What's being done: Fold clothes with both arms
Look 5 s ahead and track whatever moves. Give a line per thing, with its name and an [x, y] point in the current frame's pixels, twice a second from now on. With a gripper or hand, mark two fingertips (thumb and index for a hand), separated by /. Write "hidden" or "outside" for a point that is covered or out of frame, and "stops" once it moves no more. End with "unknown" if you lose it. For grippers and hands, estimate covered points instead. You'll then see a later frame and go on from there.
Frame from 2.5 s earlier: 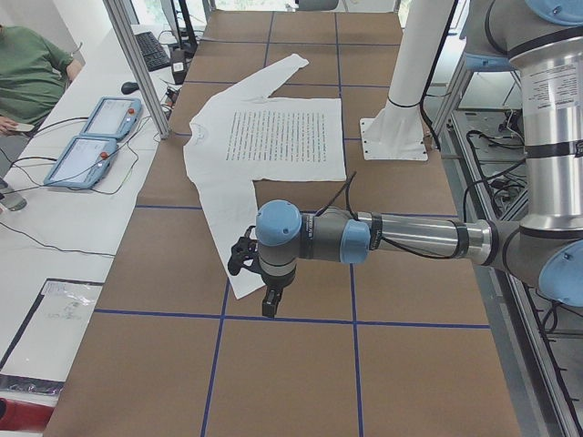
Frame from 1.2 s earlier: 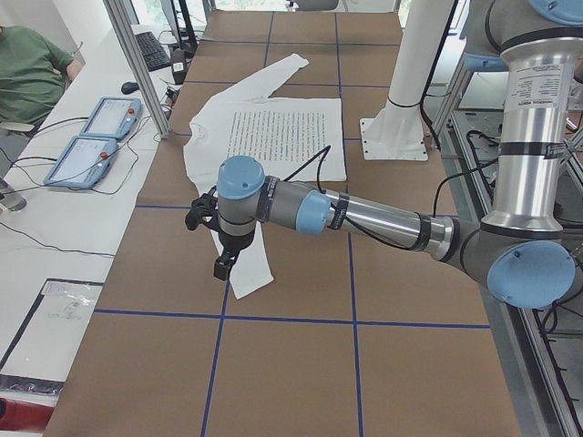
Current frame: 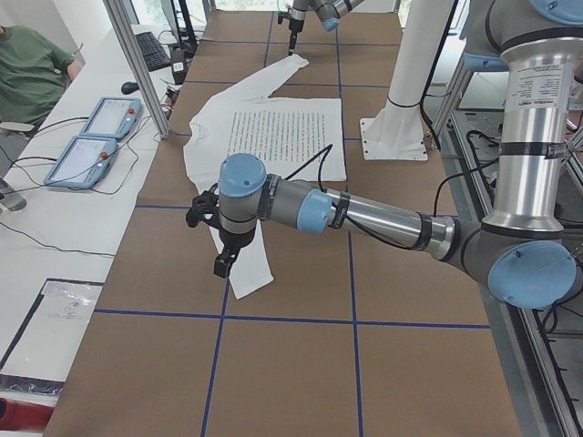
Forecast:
hand on the left: [6, 128]/[9, 134] [6, 128]/[9, 134] [6, 128]/[9, 134] [6, 128]/[9, 134] [6, 128]/[9, 134] [6, 128]/[9, 134] [6, 132]/[9, 138] [5, 141]/[8, 147] stops
robot's right gripper: [290, 56]/[291, 50] [292, 56]/[293, 51] [293, 57]/[294, 51] [294, 57]/[295, 52] [294, 58]/[294, 54] [294, 57]/[294, 56] [292, 53]/[292, 53] [281, 41]/[281, 40] [263, 37]/[263, 36] [240, 51]/[240, 51] [227, 90]/[227, 89]

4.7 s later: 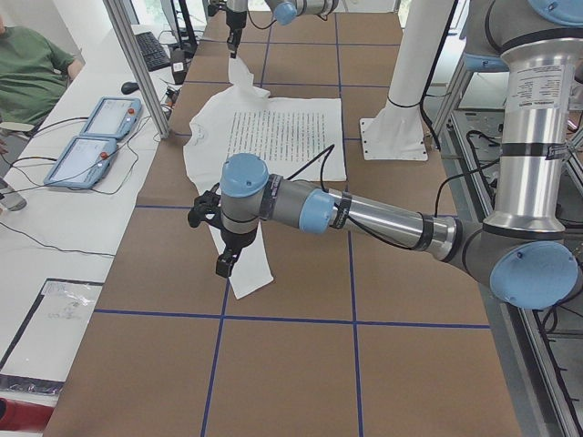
green-handled reacher tool: hidden hidden hidden hidden hidden hidden hidden hidden hidden [55, 94] [59, 64]
hand on the left: [5, 142]/[6, 149] [5, 142]/[6, 149] [5, 142]/[6, 149] [5, 142]/[6, 149] [5, 142]/[6, 149] [5, 140]/[7, 147] [6, 135]/[8, 141] [6, 129]/[9, 135] [25, 114]/[29, 119] [48, 97]/[53, 102] [48, 78]/[54, 82]
hand on the right: outside outside outside outside outside outside outside outside outside [55, 87]/[58, 95] [46, 67]/[46, 68]
robot's left gripper: [228, 273]/[244, 245] [228, 277]/[245, 248] [228, 278]/[245, 250] [228, 278]/[245, 250] [228, 278]/[245, 249] [230, 267]/[246, 238] [231, 255]/[247, 227] [239, 268]/[254, 242] [251, 291]/[263, 266] [263, 290]/[272, 265] [262, 285]/[271, 261]
robot's right gripper: [231, 63]/[231, 63] [231, 103]/[231, 103] [240, 123]/[240, 123] [240, 131]/[240, 131] [236, 138]/[238, 129] [234, 133]/[238, 119] [233, 98]/[236, 84] [246, 61]/[245, 50] [258, 47]/[255, 37] stops

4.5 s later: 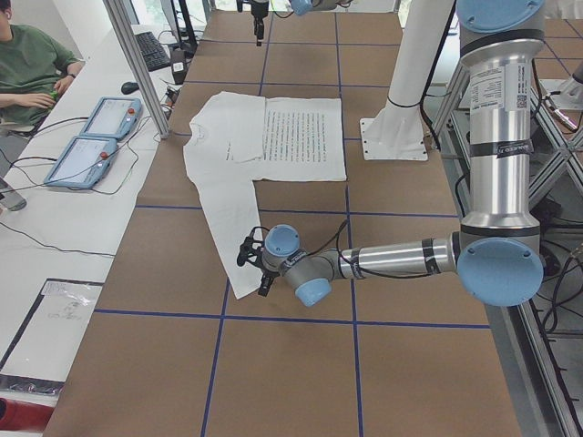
white long-sleeve printed shirt: [253, 160] [253, 160] [253, 160] [253, 160] [253, 160] [253, 160] [253, 160] [253, 160] [254, 159] [255, 154] [257, 149]
green-handled reacher tool: [55, 94] [59, 62] [63, 32] [59, 37] [55, 42] [53, 50] [52, 62] [46, 60] stops
hand on the left: [49, 96]/[55, 101] [48, 77]/[54, 81] [47, 59]/[54, 62] [58, 57]/[66, 60] [69, 55]/[78, 58] [77, 58]/[87, 63] [78, 72]/[89, 79] [69, 73]/[79, 79] [63, 73]/[73, 79] [65, 75]/[75, 80] [67, 77]/[78, 82]
hand on the right: [55, 87]/[58, 95] [45, 66]/[45, 66] [36, 46]/[33, 40] [37, 45]/[37, 44] [37, 45]/[42, 48] [38, 48]/[45, 56] [39, 59]/[46, 69] [44, 51]/[44, 53] [46, 43]/[41, 38] [42, 36]/[35, 31] [37, 29]/[30, 24]
robot's left gripper: [263, 289]/[273, 264] [262, 285]/[271, 262] [263, 283]/[272, 262] [265, 282]/[273, 263] [266, 282]/[273, 265] [268, 281]/[273, 269] [268, 282]/[273, 270] [269, 280]/[273, 272] [270, 271]/[270, 271] [258, 235]/[258, 234] [230, 174]/[230, 174]

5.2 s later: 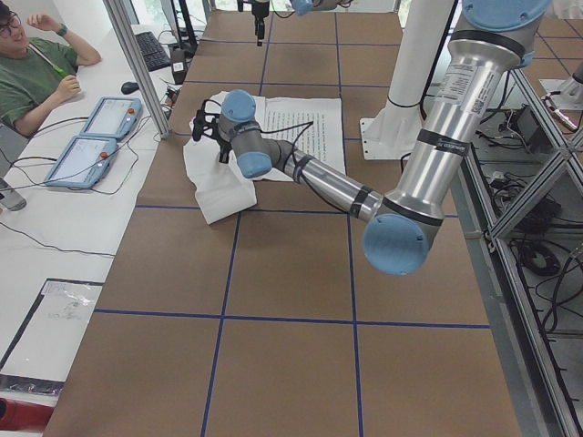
green-handled reacher tool: [46, 59] [47, 59] [49, 59] [53, 59] [58, 58] [62, 57] [64, 52] [65, 46] [66, 41] [66, 36] [62, 36]
hand on the right: [36, 25]/[27, 21] [33, 33]/[29, 35] [30, 41]/[31, 49] [29, 45]/[32, 54] [30, 47]/[33, 56] [30, 49]/[34, 58] [30, 47]/[35, 55] [30, 44]/[36, 52] [30, 41]/[35, 49] stops
robot's left gripper: [223, 144]/[223, 144] [243, 105]/[243, 105] [265, 99]/[265, 99] [271, 106]/[271, 101] [275, 108]/[276, 89] [265, 124]/[270, 106] [235, 142]/[246, 126] [219, 157]/[234, 140] stops
robot's right gripper: [260, 47]/[258, 36] [260, 46]/[258, 36] [260, 46]/[258, 36] [260, 47]/[258, 37] [261, 53]/[259, 42] [260, 64]/[259, 53] [253, 89]/[255, 77] [248, 119]/[252, 105] [258, 140]/[261, 124] [264, 146]/[265, 130] [265, 142]/[265, 131]

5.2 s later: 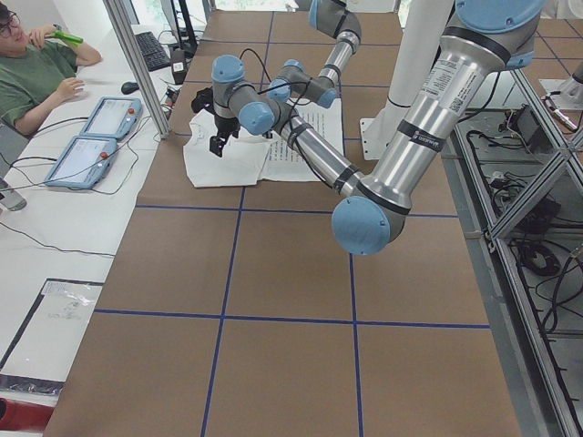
hand on the right: [30, 38]/[35, 46] [30, 39]/[34, 48] [29, 39]/[33, 46] [30, 35]/[30, 38] [30, 31]/[28, 30] [32, 31]/[31, 32] [34, 31]/[36, 35] [35, 32]/[38, 38] stops
robot's left gripper: [220, 155]/[235, 138] [220, 155]/[235, 138] [220, 156]/[236, 138] [224, 150]/[237, 132] [252, 143]/[259, 123] [278, 142]/[282, 122] [308, 157]/[309, 137] [332, 172]/[330, 152] [335, 180]/[333, 162] [338, 181]/[336, 165] [342, 182]/[341, 167]
robot's right gripper: [265, 137]/[264, 133] [254, 123]/[253, 122] [246, 116]/[242, 104] [243, 110]/[238, 94] [261, 93]/[258, 80] [289, 83]/[287, 72] [313, 87]/[311, 75] [325, 91]/[323, 81] stops

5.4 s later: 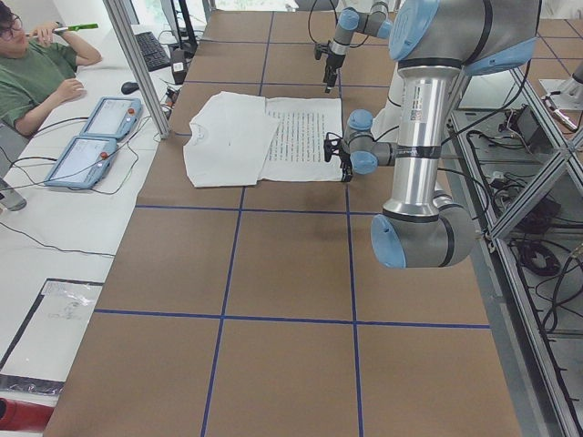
white long-sleeve printed shirt: [262, 139] [262, 139] [262, 139] [261, 138] [261, 138] [261, 137] [261, 137] [261, 137] [268, 136] [276, 134] [281, 133]
green-handled reacher tool: [66, 29] [59, 30] [53, 30] [53, 30] [58, 29] [61, 35] [61, 45] [62, 54] [61, 57] stops
hand on the left: [76, 80]/[85, 86] [76, 80]/[84, 86] [76, 80]/[83, 86] [76, 80]/[83, 87] [76, 80]/[84, 88] [74, 78]/[83, 86] [71, 74]/[80, 82] [69, 71]/[78, 79] [68, 71]/[78, 77] stops
hand on the right: [35, 34]/[40, 43] [34, 34]/[39, 43] [32, 35]/[37, 43] [32, 36]/[36, 43] [32, 36]/[36, 44] [31, 38]/[35, 47] [30, 43]/[34, 52] [28, 48]/[32, 57] stops
robot's left gripper: [343, 182]/[342, 168] [343, 177]/[343, 172] [344, 170]/[344, 170] [345, 160]/[345, 159] [345, 157]/[345, 156] [346, 156]/[346, 155] [346, 155]/[346, 155] [346, 155]/[346, 154] [347, 153]/[347, 152] [361, 130]/[361, 129] [347, 112]/[346, 111]
robot's right gripper: [326, 93]/[325, 83] [326, 93]/[325, 84] [327, 94]/[326, 84] [333, 97]/[333, 88] [335, 101]/[336, 93] [335, 102]/[335, 95] [337, 102]/[337, 96] [338, 102]/[338, 99] [338, 98]/[338, 97] [345, 71]/[345, 70] [335, 54]/[335, 53]

